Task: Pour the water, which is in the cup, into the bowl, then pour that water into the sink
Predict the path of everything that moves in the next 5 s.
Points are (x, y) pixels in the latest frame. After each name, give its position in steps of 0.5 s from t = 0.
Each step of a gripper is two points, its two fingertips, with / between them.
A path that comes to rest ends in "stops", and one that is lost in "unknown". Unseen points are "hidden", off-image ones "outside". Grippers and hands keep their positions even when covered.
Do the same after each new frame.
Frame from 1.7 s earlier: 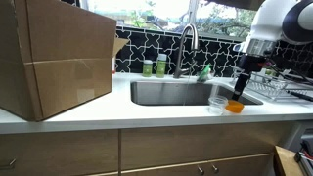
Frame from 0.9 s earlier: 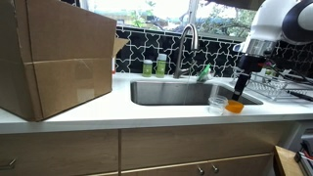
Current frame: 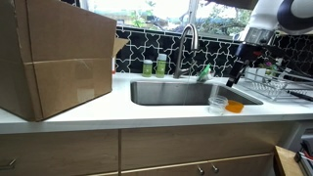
clear plastic cup: (218, 105) (217, 105) (217, 105) (216, 105) (216, 106) (216, 106) (217, 102) (220, 95) (223, 88) (227, 82) (231, 77)
gripper: (234, 84)/(229, 87) (230, 89)/(226, 93) (226, 94)/(223, 97) (223, 94)/(221, 97) (224, 92)/(221, 96) (222, 96)/(220, 100) (219, 100)/(219, 101) (218, 99)/(218, 99) (226, 85)/(225, 85) (235, 74)/(235, 74) (235, 75)/(234, 75)

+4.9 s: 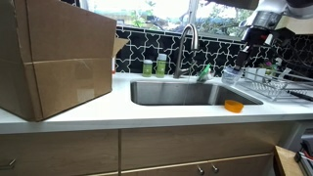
clear plastic cup: (231, 76) (236, 79) (240, 82) (241, 84) (239, 87) (239, 87) (242, 87) (244, 86) (244, 86) (242, 86) (241, 87)
gripper: (235, 75)/(234, 75) (235, 74)/(234, 74) (242, 79)/(242, 79) (243, 79)/(243, 80) (240, 80)/(240, 81) (239, 80)/(239, 81) (245, 78)/(245, 80) (244, 79)/(244, 81) (244, 78)/(244, 80) (244, 79)/(243, 81) (241, 80)/(241, 82)

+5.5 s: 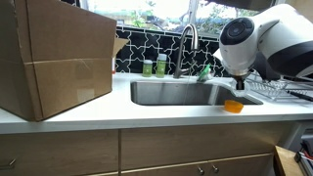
clear plastic cup: (240, 89) (240, 88) (240, 87) (242, 86) (241, 85) (241, 84) (241, 83) (240, 82) (235, 80) (229, 79) (224, 79)
gripper: (240, 80)/(240, 82) (239, 80)/(239, 82) (240, 79)/(240, 81) (241, 78)/(241, 80) (241, 77)/(241, 79) (241, 75)/(241, 77) (241, 75)/(241, 77) (240, 73)/(241, 76) (237, 74)/(237, 76) (235, 71)/(234, 73) (223, 69)/(223, 71)

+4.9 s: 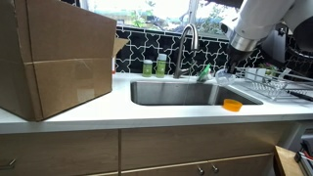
clear plastic cup: (225, 77) (222, 84) (219, 90) (218, 96) (218, 100) (211, 101) (209, 102) stops
gripper: (227, 69)/(226, 71) (222, 70)/(222, 72) (218, 78)/(217, 80) (221, 89)/(221, 91) (221, 93)/(221, 94) (214, 94)/(214, 95) (212, 98)/(212, 99) (213, 96)/(210, 99) (216, 87)/(210, 92) (227, 72)/(220, 78) (232, 67)/(223, 74)

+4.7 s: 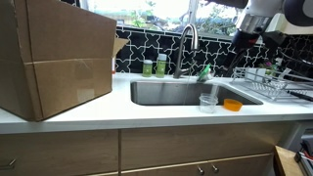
small orange bowl: (232, 105) (232, 105) (232, 105) (232, 105) (233, 105) (233, 105) (233, 104) (233, 102) (238, 88) (238, 86) (236, 81)
gripper: (232, 68)/(224, 74) (232, 67)/(224, 74) (239, 77)/(231, 82) (241, 91)/(238, 94) (241, 99)/(238, 102) (237, 102)/(235, 104) (234, 104)/(234, 104) (234, 100)/(234, 101) (241, 86)/(241, 86) (241, 85)/(240, 85) (239, 76)/(239, 76)

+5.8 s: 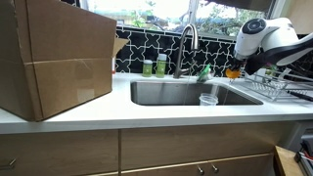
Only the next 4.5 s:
small orange bowl: (233, 73) (233, 74) (233, 76) (231, 79) (228, 83) (222, 84) (214, 90) (221, 96) (228, 100) (229, 103)
gripper: (237, 69)/(237, 70) (237, 70)/(236, 71) (237, 71)/(236, 71) (234, 78)/(234, 78) (231, 82)/(231, 82) (228, 83)/(228, 83) (216, 90)/(215, 90) (225, 97)/(225, 97) (228, 99)/(228, 99) (230, 102)/(230, 102)

